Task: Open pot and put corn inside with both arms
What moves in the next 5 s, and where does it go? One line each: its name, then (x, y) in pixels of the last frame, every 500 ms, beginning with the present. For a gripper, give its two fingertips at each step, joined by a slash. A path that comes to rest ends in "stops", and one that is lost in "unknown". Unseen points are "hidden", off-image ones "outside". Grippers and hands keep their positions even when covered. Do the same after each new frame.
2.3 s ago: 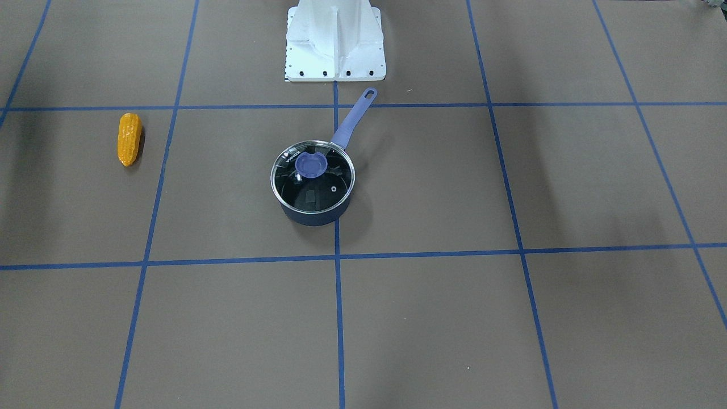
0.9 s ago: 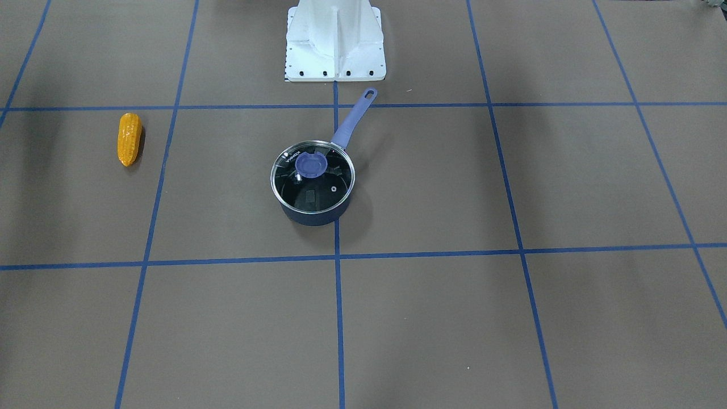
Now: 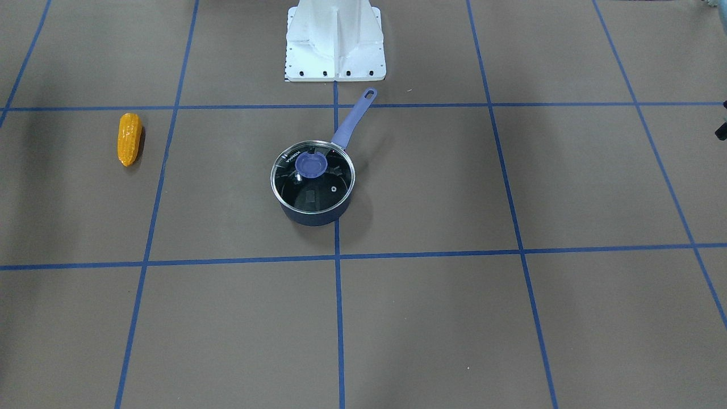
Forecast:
glass lid with blue knob: (312, 176) (312, 176) (312, 176) (312, 176) (313, 176) (313, 178) (314, 180) (338, 173) (385, 158) (431, 143) (519, 139)
robot's left gripper: outside/(719, 138) (666, 167)/(622, 156) (534, 178)/(491, 172) (415, 177)/(370, 178) (343, 167)/(298, 168) (336, 166)/(293, 167) (335, 169)/(297, 170) (329, 170)/(299, 171) (335, 157)/(303, 156) (433, 134)/(401, 129) (543, 134)/(511, 127)

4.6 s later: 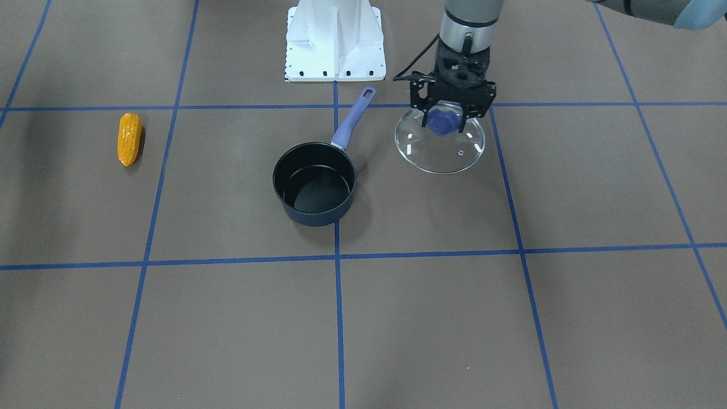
glass lid with blue knob: (440, 140) (537, 139) (588, 146) (606, 155) (607, 158) stops
robot's left gripper: (455, 132)/(423, 127) (563, 135)/(531, 126) (623, 146)/(596, 135) (628, 155)/(604, 144) (632, 159)/(607, 148) (640, 161)/(605, 146) (681, 166)/(641, 154) outside/(723, 147) outside stops
robot's right gripper: outside outside outside outside outside outside outside (21, 186)/outside (81, 177)/(35, 188) (124, 155)/(83, 162) (136, 149)/(96, 155)

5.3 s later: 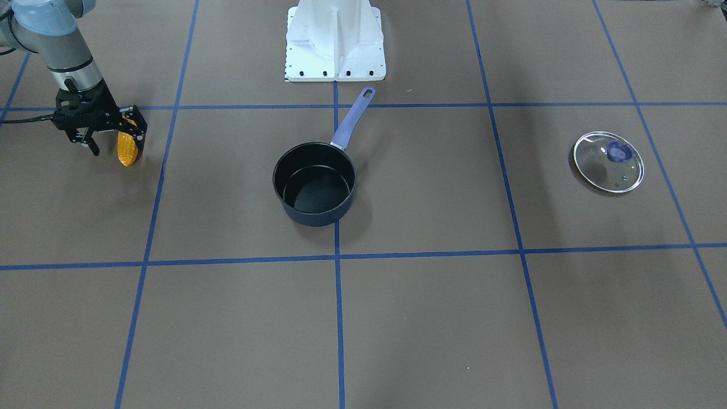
yellow corn cob: (129, 139) (131, 139) (163, 149) (199, 160) (245, 170) (291, 180) (322, 186) stops
robot's right gripper: (140, 149)/(101, 154) (146, 146)/(118, 150) (149, 147)/(131, 150) (212, 170)/(193, 172) (284, 177)/(264, 180) (328, 192)/(308, 193) (337, 187)/(305, 188) (326, 198)/(282, 201) (214, 243)/(160, 256) (58, 253)/outside outside

